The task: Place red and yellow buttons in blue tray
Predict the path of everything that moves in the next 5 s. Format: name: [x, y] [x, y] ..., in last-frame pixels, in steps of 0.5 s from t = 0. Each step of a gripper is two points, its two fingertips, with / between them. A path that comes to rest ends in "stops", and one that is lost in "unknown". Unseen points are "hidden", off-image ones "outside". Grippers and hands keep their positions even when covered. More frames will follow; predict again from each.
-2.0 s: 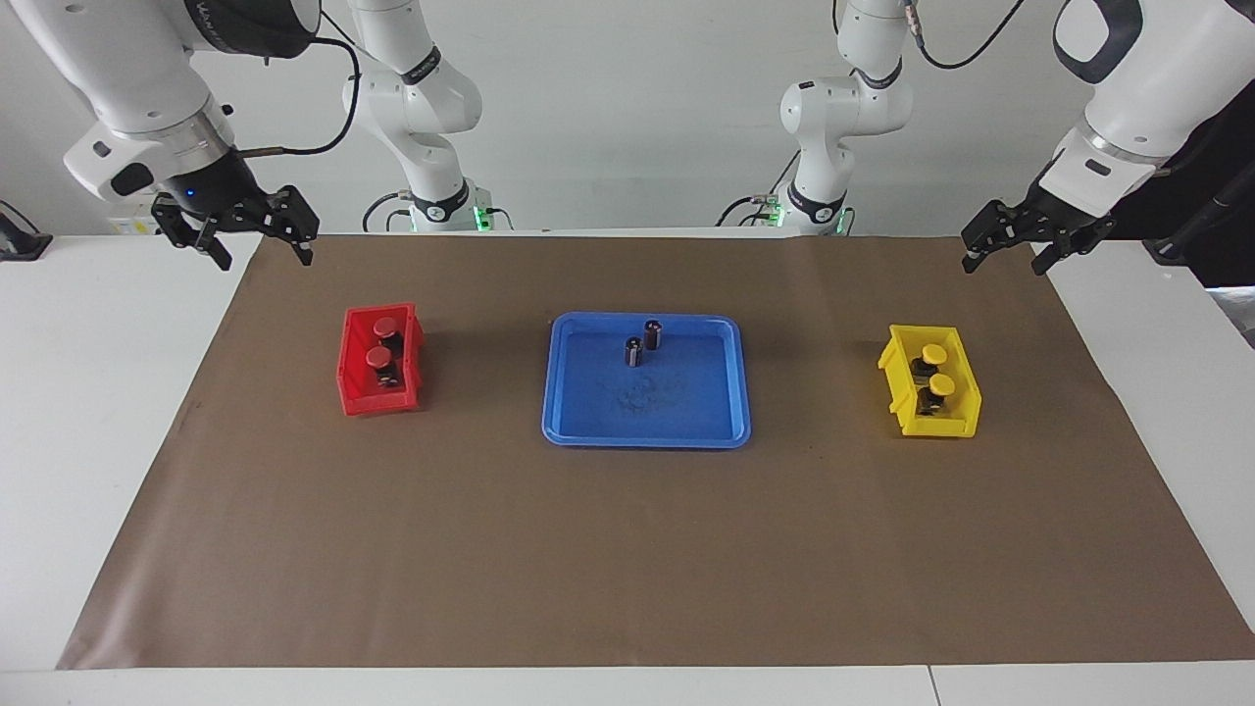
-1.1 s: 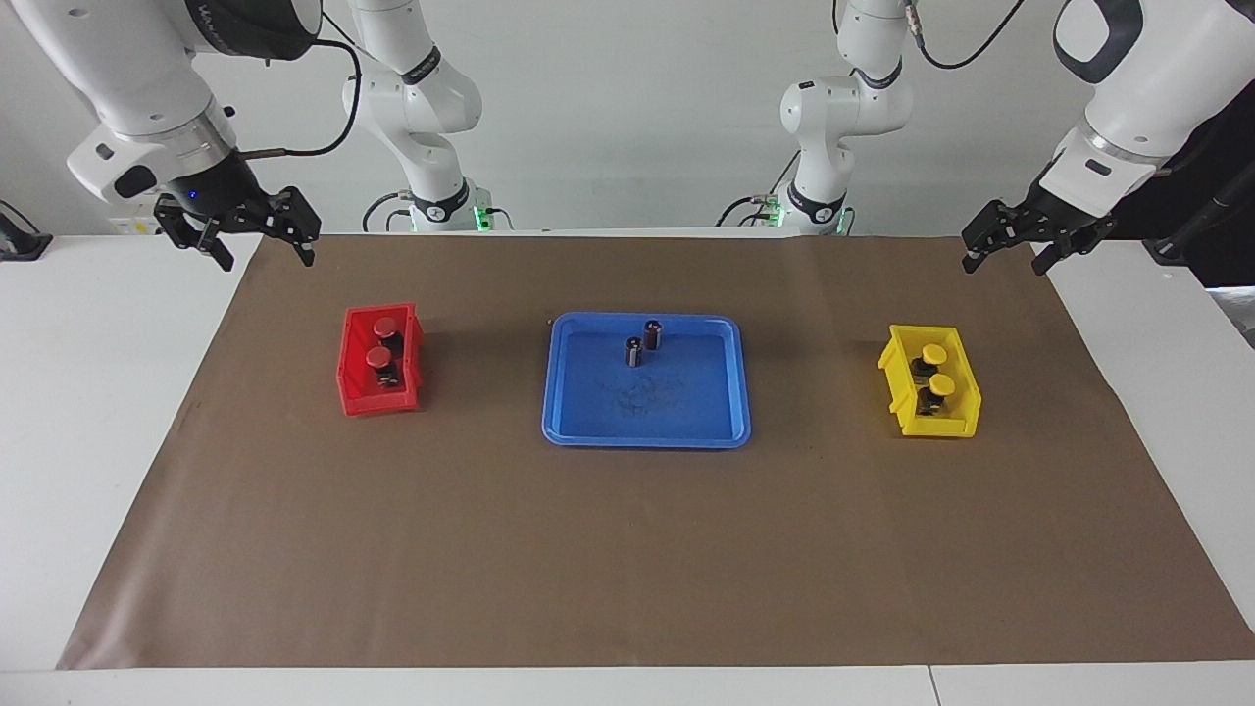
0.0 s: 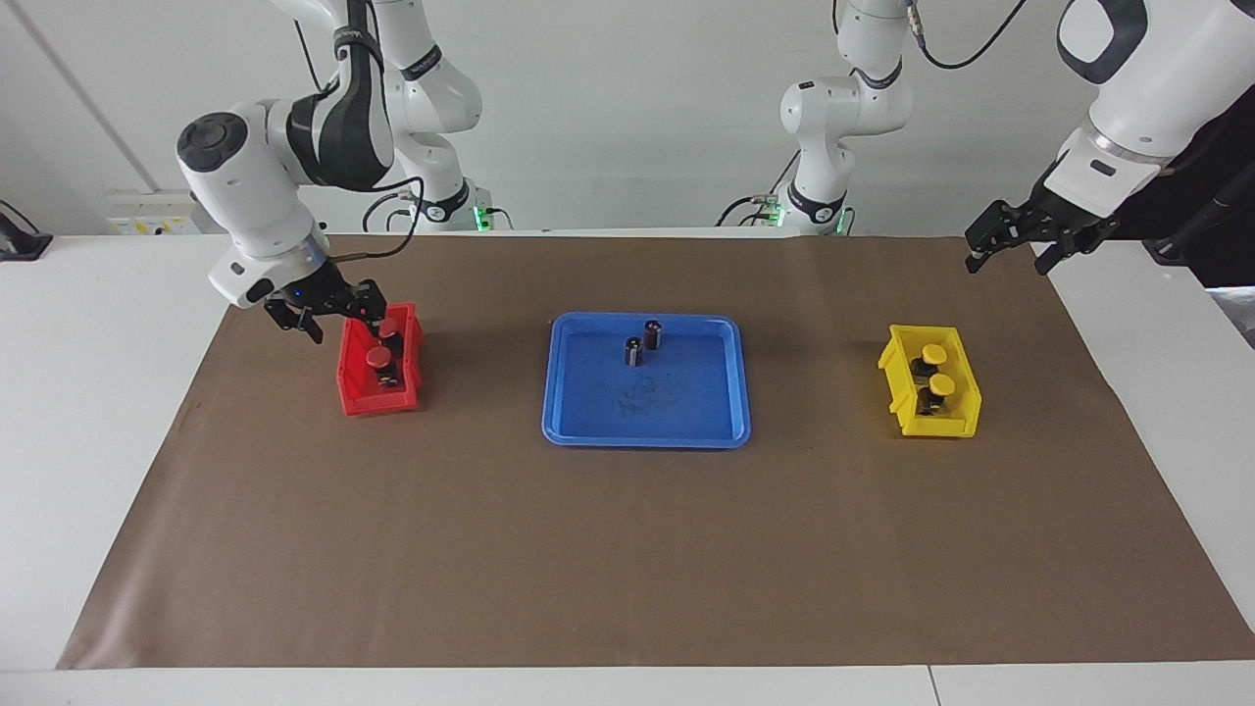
red push button: [382, 365] [382, 365] [382, 365] [382, 365] [382, 365] [379, 361] [421, 359] [543, 368] [613, 378] [629, 378] [626, 384]
robot's left gripper: [976, 268]/[1041, 268] [975, 268]/[1039, 269] [969, 269]/[1033, 269] [955, 295]/[1016, 295] [935, 324]/[991, 323] [917, 341]/[965, 340] [921, 347]/[961, 346] [923, 360]/[959, 360] [923, 361]/[958, 361] [919, 360]/[950, 359] [933, 354]/[956, 354]
robot's right gripper: [319, 338]/[375, 333] [351, 362]/[392, 358] [358, 364]/[397, 360] [360, 364]/[398, 359] [361, 364]/[396, 358] [368, 363]/[392, 359] [368, 346]/[395, 342] [564, 349]/[591, 348] [602, 377]/[626, 376] [617, 375]/[641, 374] [610, 380]/[640, 379]

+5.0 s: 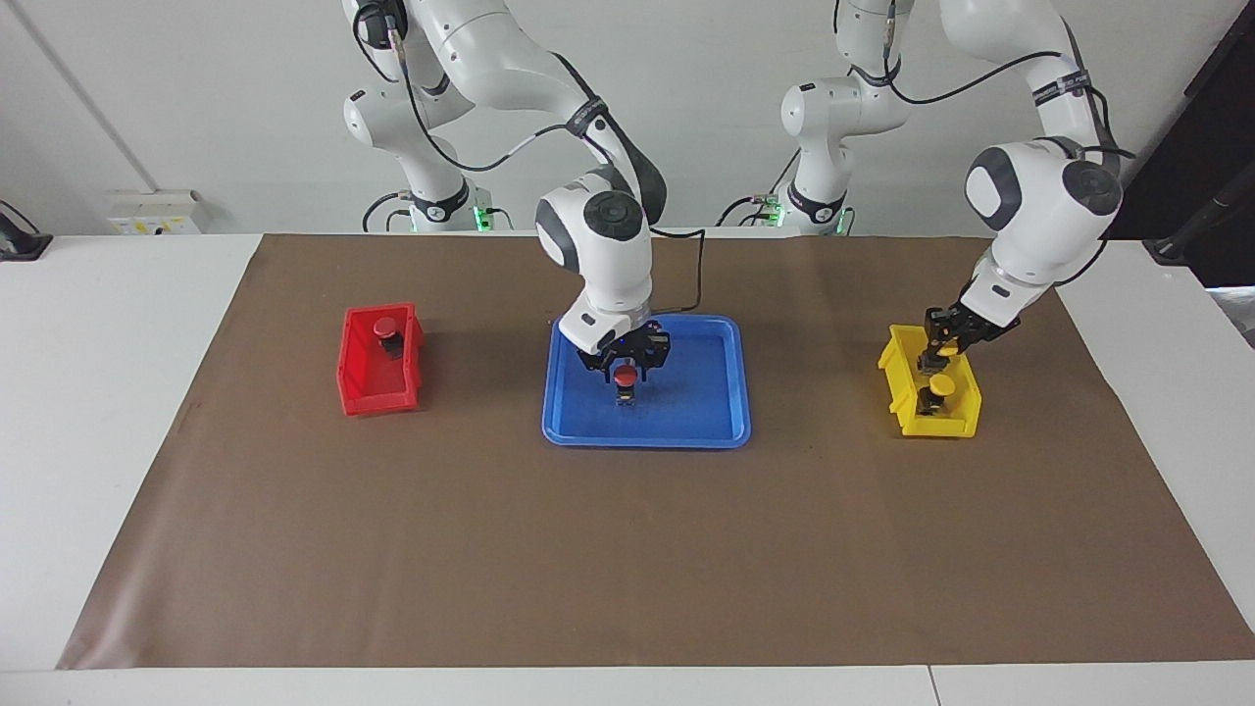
yellow push button: [937, 357] [894, 330] [781, 347] [706, 377] [677, 394] stops
robot's left gripper: [936, 351]/[958, 350] [891, 324]/[915, 321] [765, 346]/[789, 342] [695, 373]/[719, 368] [665, 392]/[687, 386] [665, 399]/[687, 393] [660, 402]/[691, 395] [661, 397]/[706, 385] [760, 371]/[816, 357] [890, 352]/[949, 345] [960, 361]/[1017, 357]
robot's right gripper: [609, 380]/[641, 379] [534, 365]/[593, 365] [394, 340]/[454, 336] [340, 330]/[393, 323] [355, 337]/[398, 331] [360, 336]/[395, 330] [363, 333]/[397, 327] [366, 331]/[398, 325] [369, 333]/[396, 327] [372, 333]/[395, 328] [351, 322]/[377, 317]

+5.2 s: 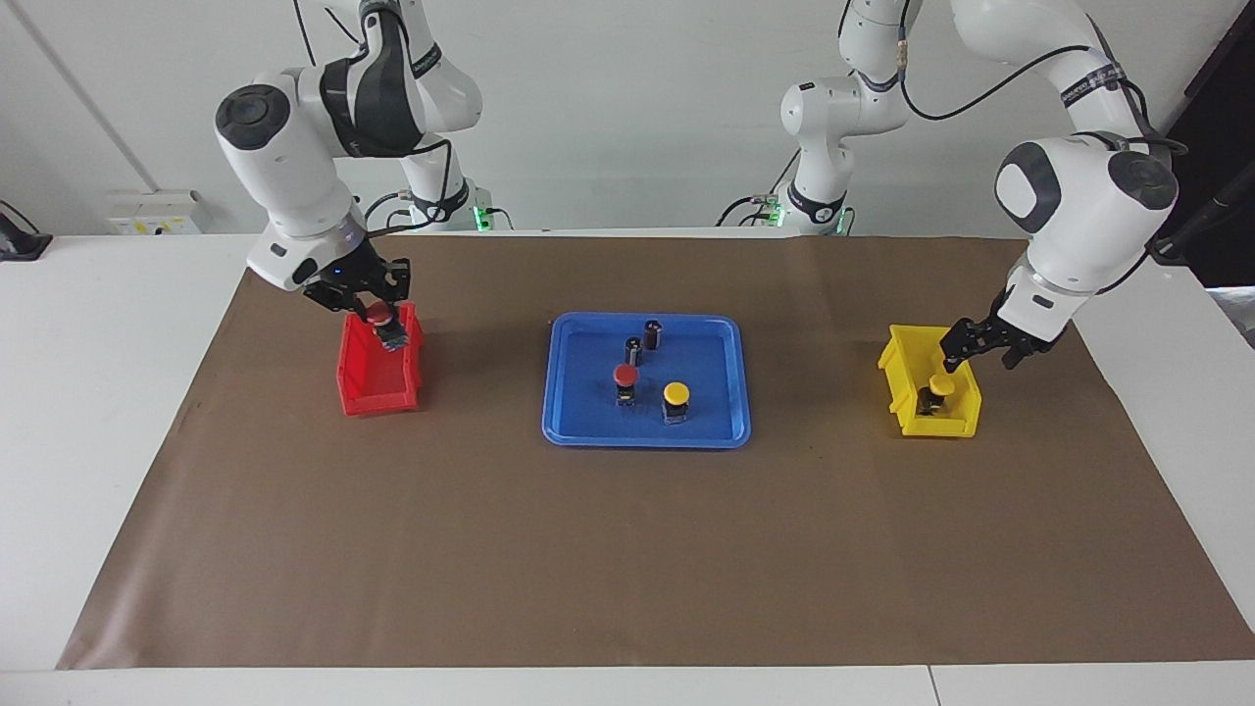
red push button: [386, 326] [519, 356] [564, 371] [579, 379] stops
yellow push button: [935, 394] [935, 394] [935, 394] [935, 394] [935, 394] [937, 393] [928, 378] [840, 369] [756, 379] [718, 393] [712, 392]
robot's left gripper: [952, 369]/[1007, 366] [941, 381]/[984, 378] [935, 384]/[977, 381] [929, 391]/[969, 387] [927, 391]/[963, 388] [933, 393]/[955, 391] [946, 369]/[969, 366] [829, 365]/[852, 357] [722, 377]/[744, 369] [705, 394]/[726, 387] [700, 398]/[731, 387]
robot's right gripper: [367, 318]/[394, 314] [514, 348]/[541, 346] [548, 364]/[573, 364] [563, 373]/[587, 372] [568, 373]/[598, 371] [555, 370]/[595, 369] [424, 327]/[489, 333] [274, 250]/[347, 255] [216, 253]/[287, 259] stops

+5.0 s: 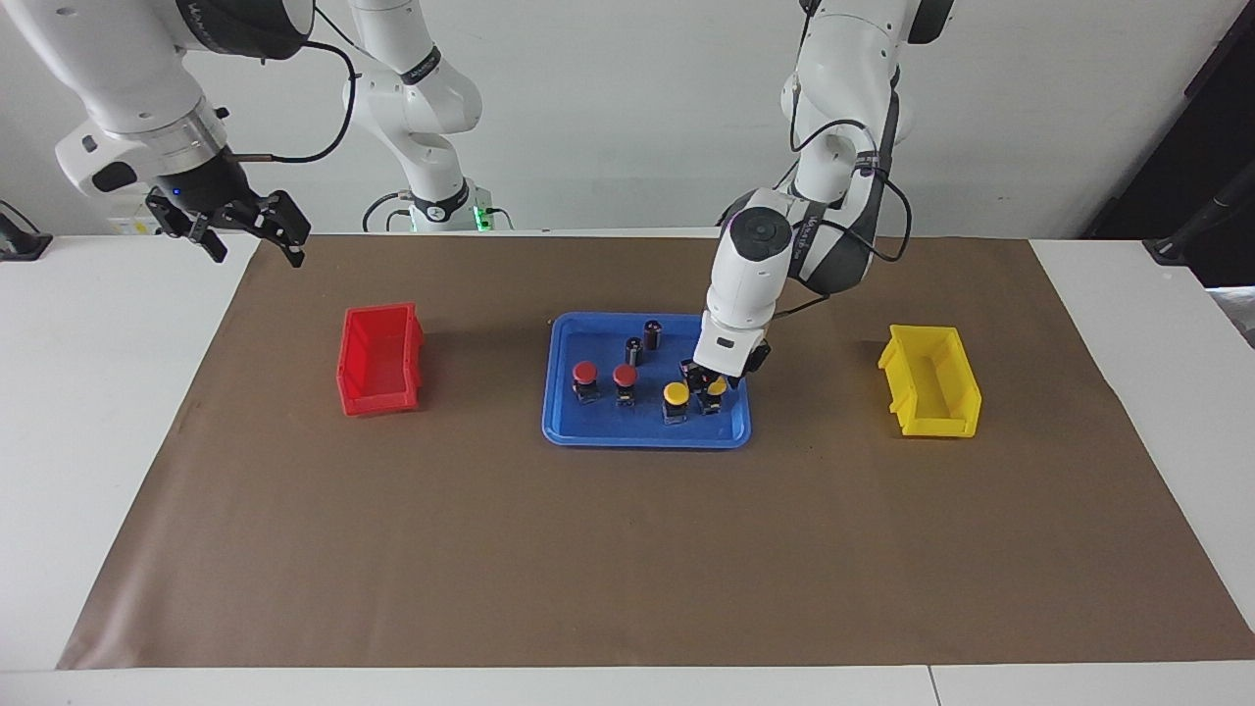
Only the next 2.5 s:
robot's left gripper: [699, 398]/[733, 386] [716, 394]/[766, 376] [815, 359]/[871, 344] [907, 317]/[968, 307] [977, 284]/[1044, 279] [982, 278]/[1050, 279]

